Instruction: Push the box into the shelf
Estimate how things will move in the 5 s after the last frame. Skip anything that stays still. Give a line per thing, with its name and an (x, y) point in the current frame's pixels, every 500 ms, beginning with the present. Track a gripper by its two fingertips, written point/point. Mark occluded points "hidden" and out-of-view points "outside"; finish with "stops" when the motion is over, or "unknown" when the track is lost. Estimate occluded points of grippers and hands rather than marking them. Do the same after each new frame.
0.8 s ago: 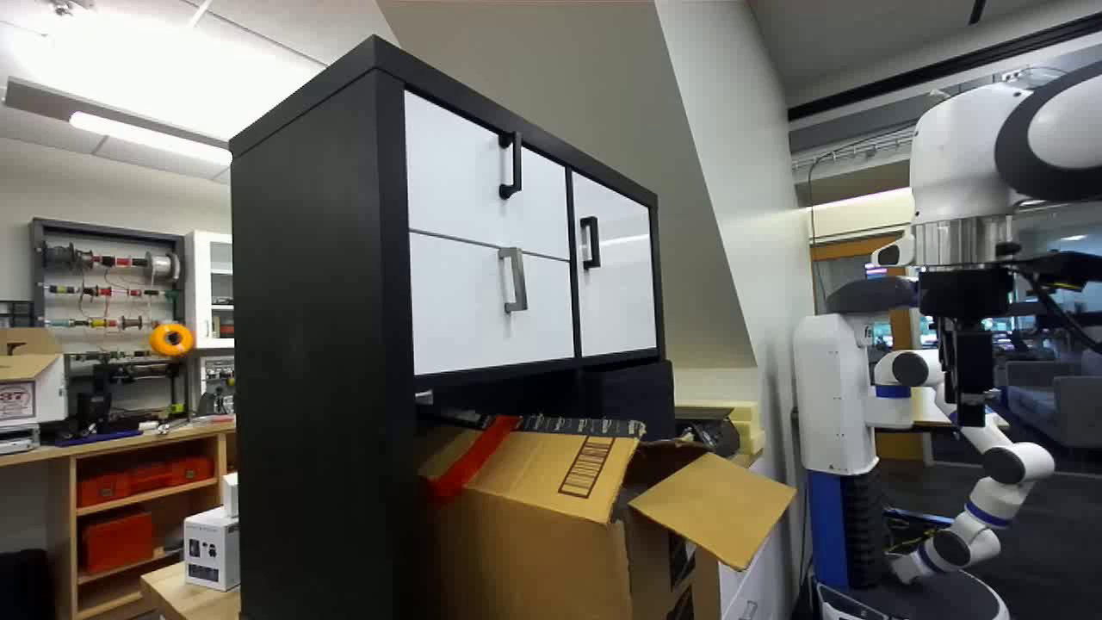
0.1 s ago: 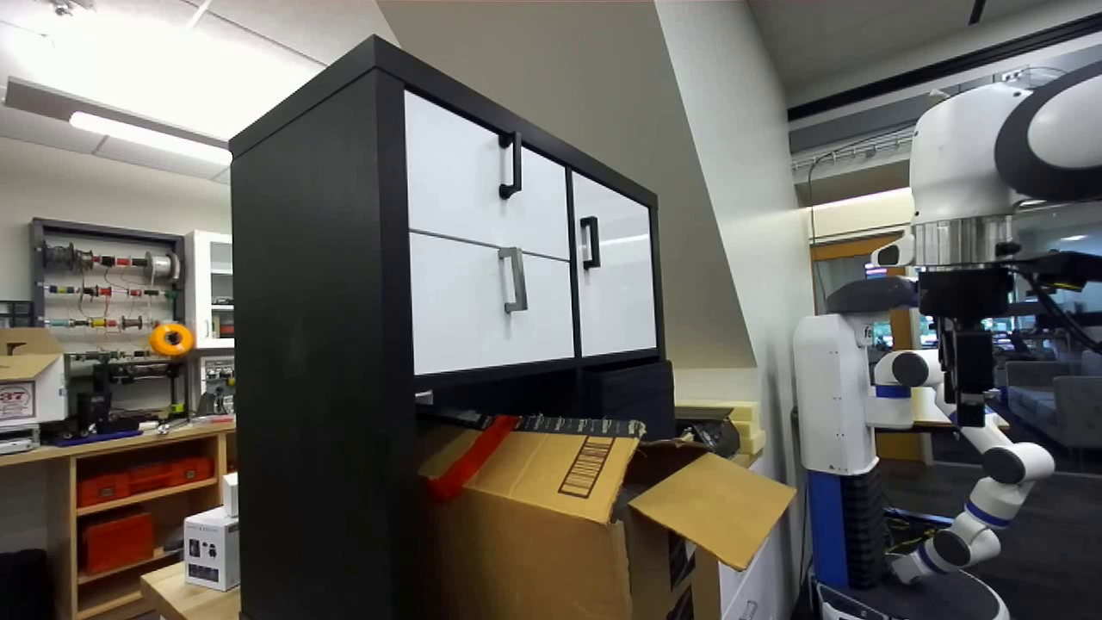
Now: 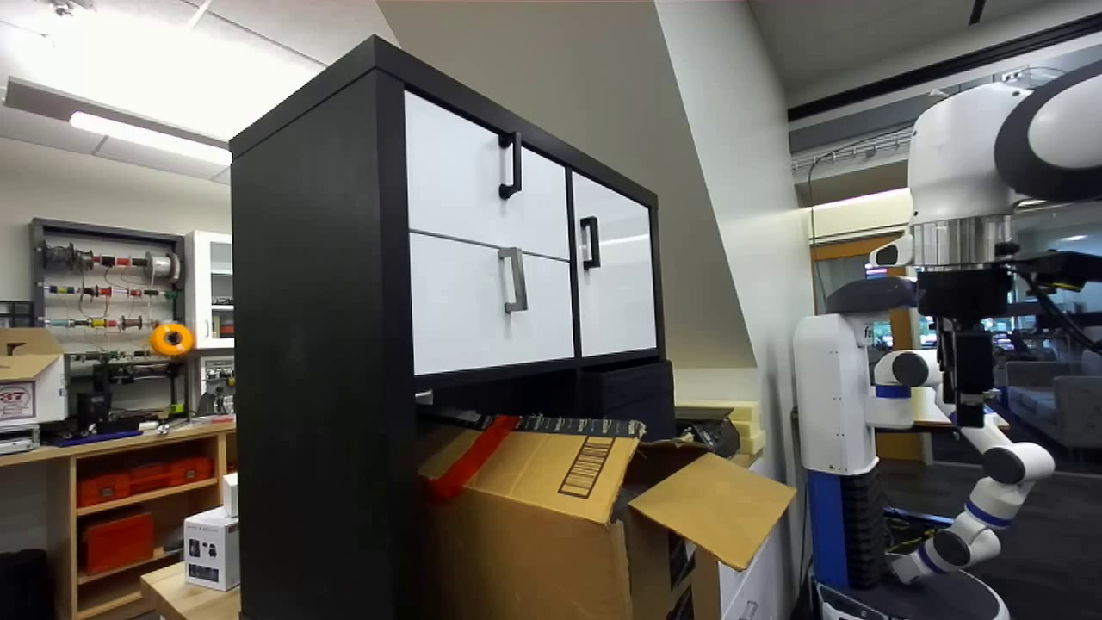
open cardboard box: (570, 537) (570, 537) (570, 537) (570, 537) (570, 537) (569, 537) (566, 537) (559, 537) (548, 536) (531, 535) (509, 534)
gripper: (954, 404)/(968, 424) (940, 415)/(963, 439) (939, 455)/(968, 482) (896, 476)/(908, 498) (829, 487)/(834, 512) (791, 552)/(790, 579) (754, 588)/(751, 598) (713, 600)/(713, 601) (674, 591)/(674, 591) (642, 578)/(642, 578) (612, 574)/(612, 574)

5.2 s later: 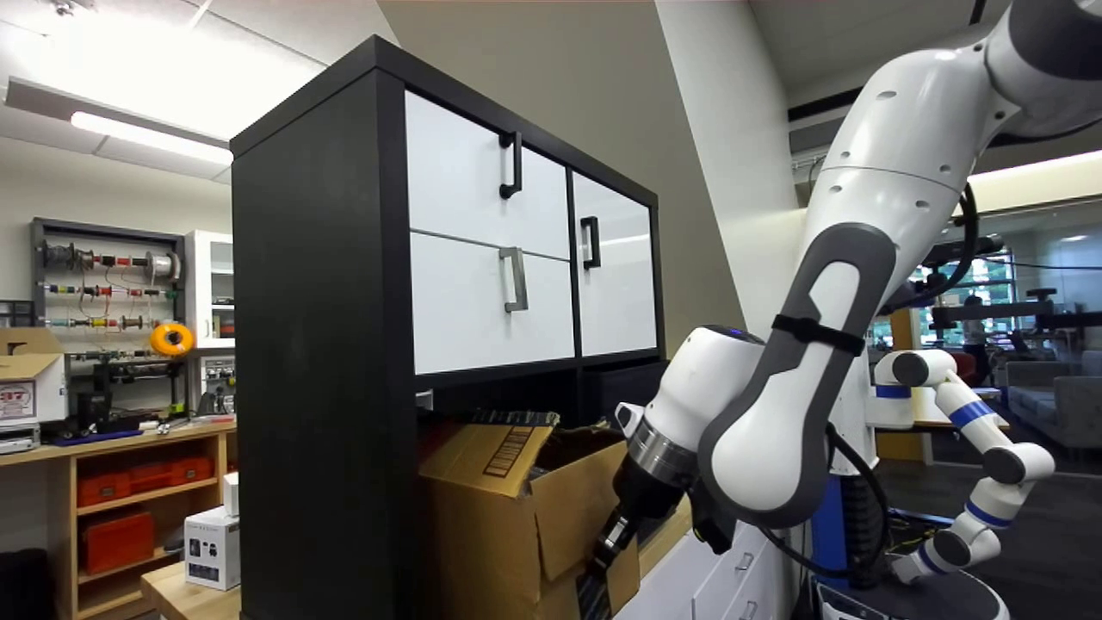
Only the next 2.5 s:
gripper: (597, 571)/(597, 572) (563, 565)/(563, 565) (558, 561)/(551, 571) (602, 536)/(582, 562) (678, 525)/(658, 559) (740, 523)/(725, 561)

